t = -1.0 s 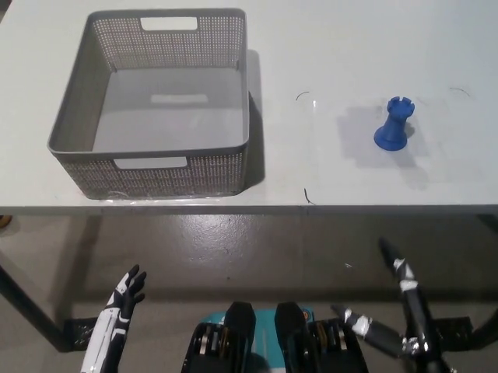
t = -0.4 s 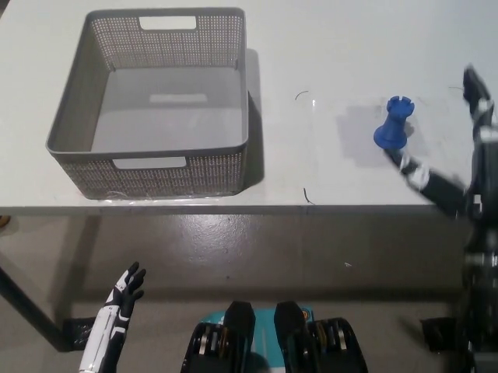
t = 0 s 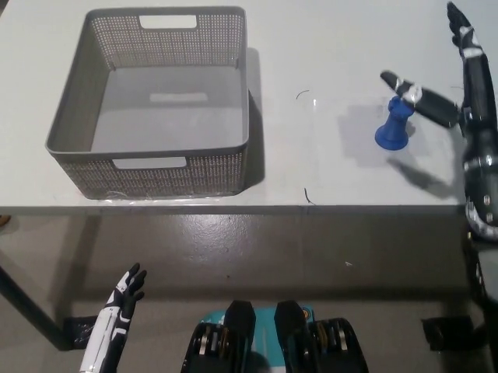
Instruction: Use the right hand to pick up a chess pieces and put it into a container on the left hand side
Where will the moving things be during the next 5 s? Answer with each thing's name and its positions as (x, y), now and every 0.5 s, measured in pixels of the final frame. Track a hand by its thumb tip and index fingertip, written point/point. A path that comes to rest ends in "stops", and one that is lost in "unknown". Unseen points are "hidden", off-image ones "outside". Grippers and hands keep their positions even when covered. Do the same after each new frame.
blue rook chess piece: (395, 125) (395, 125) (395, 125) (395, 125) (395, 125) (395, 125) (395, 125) (413, 133) (416, 127) (388, 53) (304, 37)
left robot hand: (128, 291)/(138, 264) (128, 291)/(138, 264) (128, 291)/(138, 263) (128, 290)/(137, 263) (128, 290)/(136, 263) (128, 291)/(137, 264) (132, 291)/(141, 263) (138, 292)/(146, 263) (135, 294)/(145, 264) (138, 301)/(149, 273) (141, 314)/(151, 284)
right robot hand: (382, 75)/(450, 4) (366, 39)/(421, 0) (355, 98)/(400, 64) (367, 111)/(413, 75) (373, 105)/(419, 69) (367, 121)/(412, 86) (363, 126)/(407, 89) (396, 113)/(395, 103) (402, 108)/(402, 95) (371, 38)/(374, 13) (284, 19)/(286, 4)

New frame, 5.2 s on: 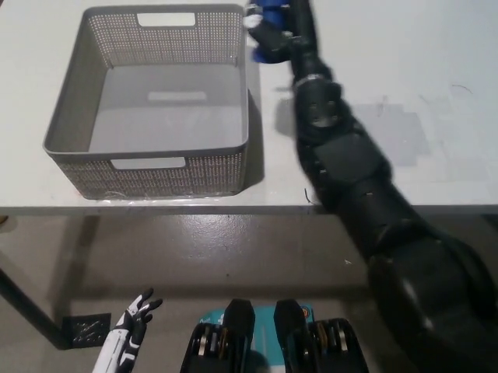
blue rook chess piece: (270, 30) (188, 64) (187, 84) (145, 127) (107, 150) (100, 149) stops
left robot hand: (142, 319)/(152, 289) (152, 315)/(162, 286) (154, 303)/(165, 274) (155, 304)/(165, 274) (153, 317)/(163, 287) (140, 337)/(150, 305) (129, 335)/(137, 304) (123, 314)/(130, 282) (120, 293)/(129, 261) (118, 283)/(127, 250) (118, 283)/(127, 250)
right robot hand: (250, 11)/(251, 0) (165, 48)/(158, 23) (158, 58)/(167, 22) (146, 76)/(173, 24) (160, 59)/(194, 11) (224, 16)/(270, 0) (313, 55)/(362, 8) (357, 181)/(407, 107) (352, 264)/(397, 202) (349, 304)/(392, 246) (351, 316)/(394, 257)

